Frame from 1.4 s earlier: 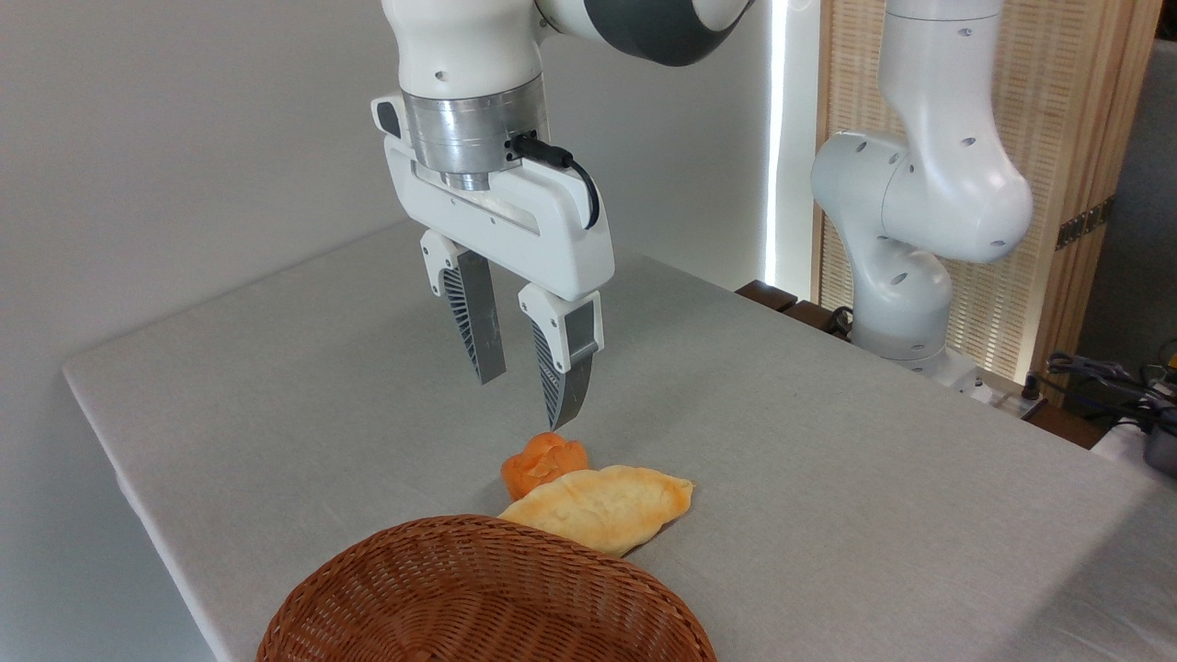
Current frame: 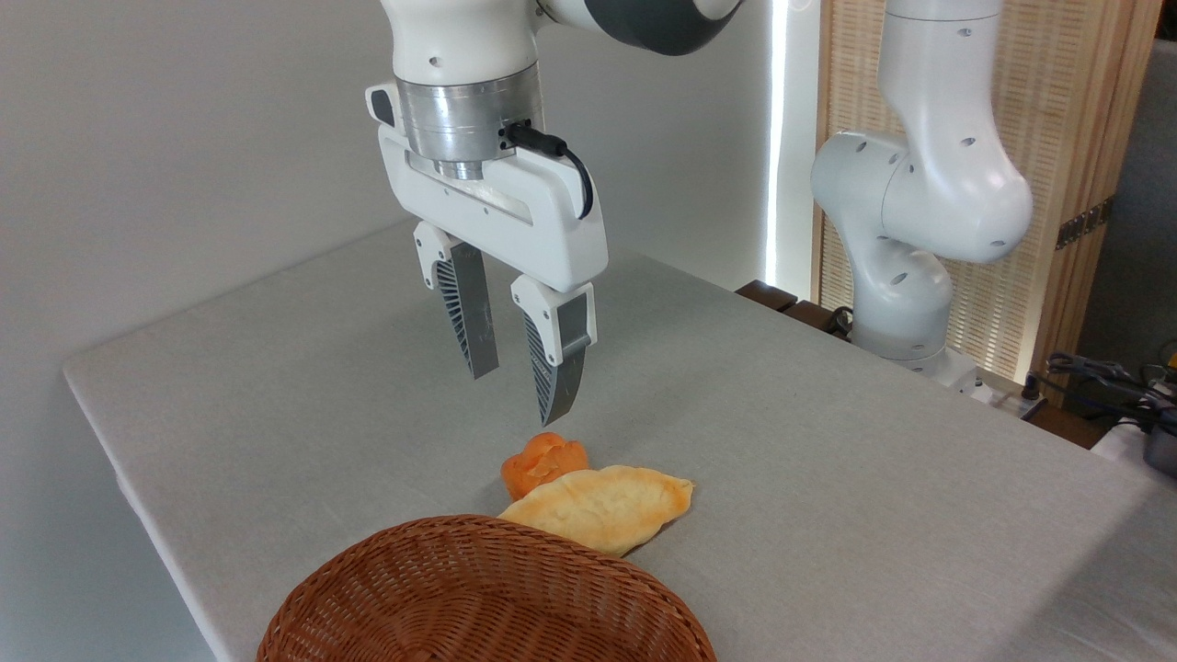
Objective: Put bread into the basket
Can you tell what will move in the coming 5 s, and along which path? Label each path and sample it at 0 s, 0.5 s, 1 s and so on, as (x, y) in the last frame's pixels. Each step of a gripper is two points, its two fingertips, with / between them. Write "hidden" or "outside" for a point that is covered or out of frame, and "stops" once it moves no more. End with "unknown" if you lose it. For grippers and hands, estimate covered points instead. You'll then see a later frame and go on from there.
long braided bread loaf: (594, 509) (594, 509) (593, 512) (591, 514) (589, 515) (588, 513) (583, 494) (541, 447) (495, 443) (454, 510) (414, 577)
robot gripper: (484, 375)/(552, 423) (543, 430)/(603, 485) (579, 479)/(633, 529) (585, 498)/(637, 544) (582, 500)/(632, 546) (587, 506)/(620, 539) (581, 483)/(608, 512) (541, 434)/(565, 463) (495, 428)/(523, 458) (451, 493)/(492, 528) (406, 557)/(462, 598)

